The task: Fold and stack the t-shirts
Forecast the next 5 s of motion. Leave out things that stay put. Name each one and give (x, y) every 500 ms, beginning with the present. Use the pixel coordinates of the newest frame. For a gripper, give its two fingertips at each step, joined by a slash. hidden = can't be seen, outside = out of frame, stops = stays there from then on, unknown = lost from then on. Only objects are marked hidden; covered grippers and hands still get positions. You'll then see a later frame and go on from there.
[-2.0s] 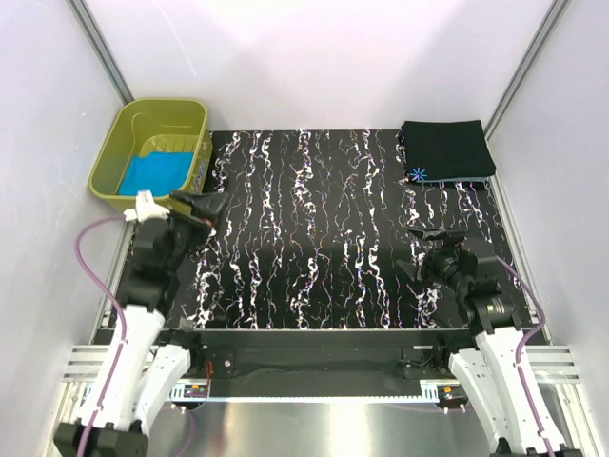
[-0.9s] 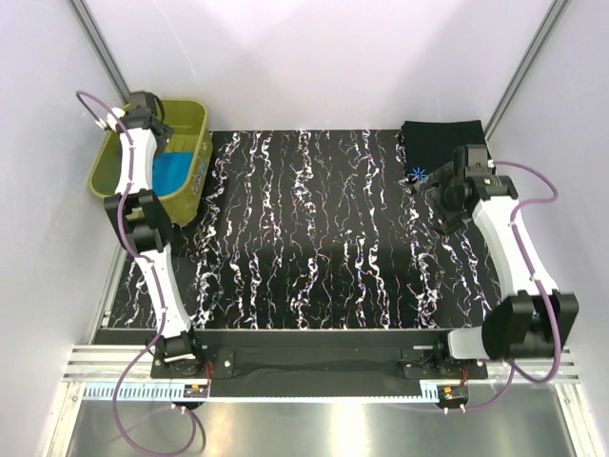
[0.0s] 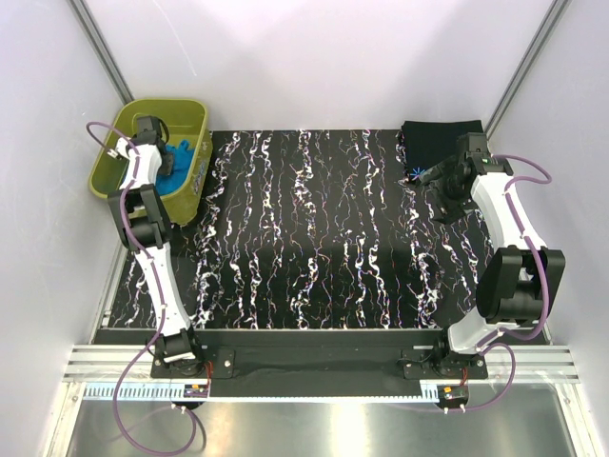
blue t-shirt: (164, 171) (173, 147) (209, 141) (313, 238) (318, 245) (320, 247) (332, 249) (352, 260) (324, 271) stops
left gripper: (166, 169)/(169, 167) (164, 129)/(168, 126) (195, 124)/(200, 121) (298, 221)/(304, 218) (288, 236)/(300, 235) (275, 235)/(292, 235) (264, 229)/(280, 224) (243, 231)/(258, 223) (269, 246)/(286, 243) (295, 271)/(314, 276) (293, 281)/(311, 284)
right gripper: (415, 180)/(437, 221) (401, 178)/(422, 210) (387, 185)/(411, 218) (377, 215)/(407, 239) (353, 224)/(376, 237) (343, 228)/(355, 233) (351, 224)/(356, 226) (305, 214)/(312, 215) (340, 233)/(357, 242) (340, 281)/(358, 287) (346, 293)/(364, 297)

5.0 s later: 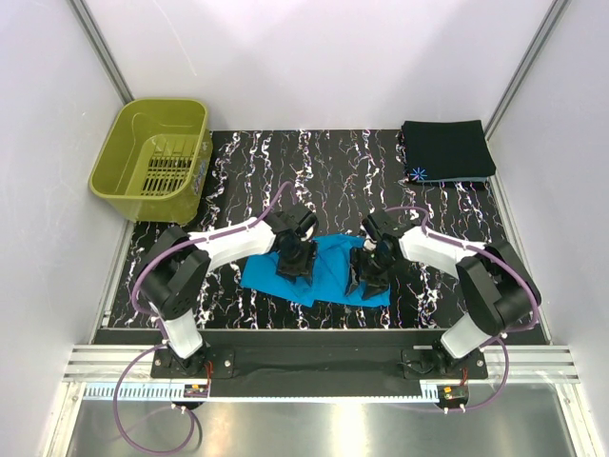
blue t-shirt: (323, 271) (324, 268) (330, 239) (319, 219) (318, 224) (315, 195) (315, 190) (315, 190) (315, 190) (315, 191) (319, 199)
left gripper: (293, 282)/(311, 285) (284, 262)/(288, 263) (235, 187)/(238, 184) (168, 188)/(171, 183) (203, 178)/(206, 174) (224, 165)/(228, 163) (232, 174)/(252, 173) (242, 240)/(261, 238) (241, 245)/(261, 244) (243, 240)/(262, 237) (240, 239)/(258, 236)
right gripper: (346, 293)/(364, 298) (363, 281)/(368, 282) (416, 200)/(421, 205) (504, 182)/(507, 188) (450, 150)/(453, 156) (401, 120)/(404, 125) (379, 150)/(397, 160) (378, 231)/(393, 238) (380, 235)/(388, 244) (383, 241)/(389, 250) (380, 264)/(393, 273)

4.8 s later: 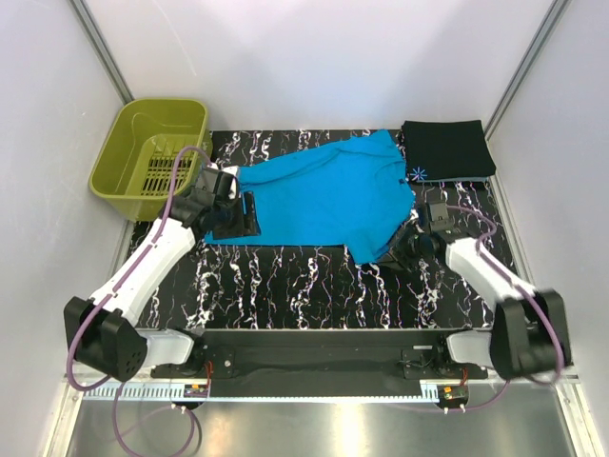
blue t-shirt: (318, 197) (321, 202) (321, 202) (321, 202) (321, 202) (322, 202) (332, 218) (335, 222) (335, 222) (335, 222) (340, 203)
left gripper: (242, 237)/(260, 234) (235, 242)/(253, 240) (226, 241)/(242, 238) (224, 241)/(240, 238) (223, 240)/(239, 237) (223, 240)/(238, 237) (214, 267)/(229, 257) (214, 278)/(228, 268) (217, 278)/(229, 269) (220, 277)/(227, 271) (217, 226)/(221, 223)
right gripper: (379, 259)/(390, 267) (383, 273)/(400, 286) (393, 271)/(402, 284) (393, 272)/(400, 282) (394, 273)/(399, 281) (400, 274)/(404, 280) (422, 272)/(425, 277) (427, 271)/(430, 276) (427, 271)/(430, 276) (427, 271)/(430, 276) (436, 216)/(439, 221)

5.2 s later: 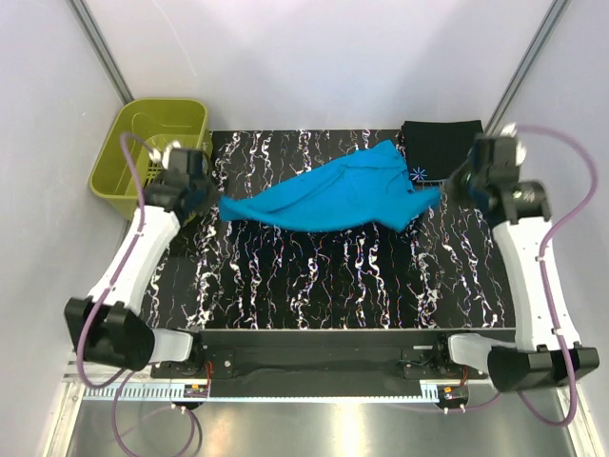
blue t-shirt: (343, 194) (346, 166) (376, 165) (356, 201) (336, 236) (325, 248) (322, 252) (321, 256) (321, 259) stops
left gripper: (215, 201)/(219, 198) (167, 117)/(171, 113) (133, 83)/(138, 78) (172, 123)/(176, 119) (210, 164)/(214, 160) (229, 187)/(234, 183) (224, 191)/(229, 188) (220, 199)/(225, 197) (220, 206)/(225, 203) (218, 214)/(222, 211) (214, 224)/(220, 221)
right gripper: (441, 189)/(443, 193) outside outside outside (414, 137)/(417, 142) (406, 151)/(409, 156) (412, 168)/(414, 173) (419, 190)/(422, 194) (426, 209)/(429, 212) (425, 222)/(428, 226) (422, 231)/(426, 236)

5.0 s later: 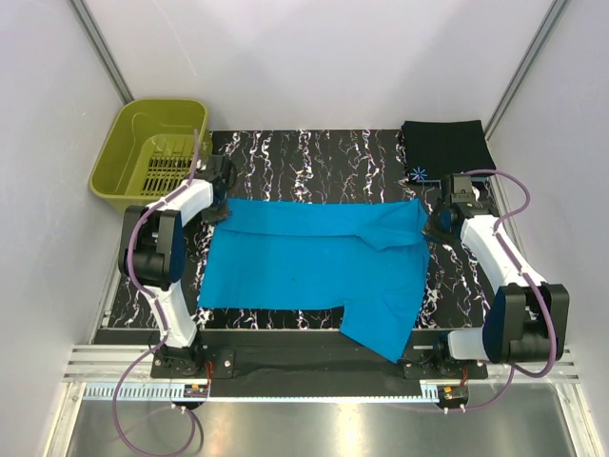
blue t-shirt: (321, 262) (321, 262) (321, 262) (322, 261) (327, 258) (327, 258) (327, 258) (327, 258) (327, 258) (325, 255) (324, 239)
left gripper: (214, 224)/(220, 221) (211, 201)/(230, 194) (223, 204)/(242, 202) (224, 206)/(242, 204) (221, 218)/(238, 215) (205, 271)/(222, 260) (203, 301)/(217, 290) (211, 276)/(227, 268) (229, 215)/(248, 209) (225, 205)/(241, 200) (224, 196)/(240, 189)
right gripper: (422, 231)/(426, 236) (419, 199)/(433, 211) (415, 196)/(429, 207) (417, 198)/(424, 203) (418, 198)/(429, 205) (415, 237)/(437, 251) (403, 277)/(425, 292) (394, 260)/(414, 270) (388, 209)/(405, 211) (375, 201)/(389, 200) (368, 180)/(381, 181)

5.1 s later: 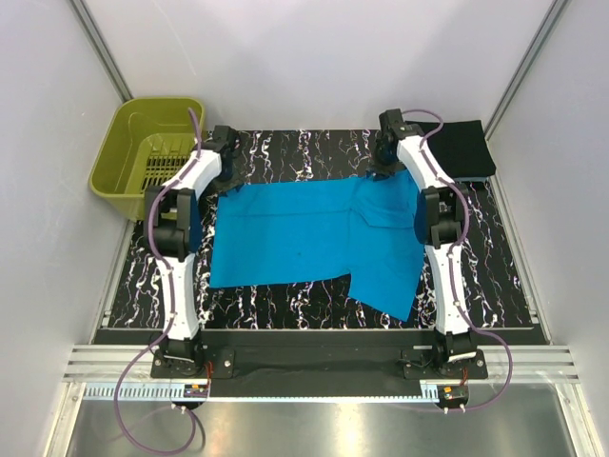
left gripper: (224, 194)/(240, 188) (211, 236)/(227, 224) (204, 281)/(220, 270) (203, 290)/(216, 281) (209, 281)/(214, 275) (209, 280)/(213, 275) (207, 285)/(211, 280) (205, 290)/(208, 285) (207, 266)/(211, 261) (209, 242)/(213, 238) (211, 231)/(216, 228)
right gripper: (367, 176)/(381, 178) (401, 212)/(422, 225) (404, 261)/(422, 271) (403, 269)/(420, 280) (405, 279)/(417, 282) (412, 277)/(416, 282) (418, 281)/(421, 286) (422, 283)/(426, 288) (418, 255)/(422, 259) (414, 227)/(418, 230) (412, 216)/(416, 219)

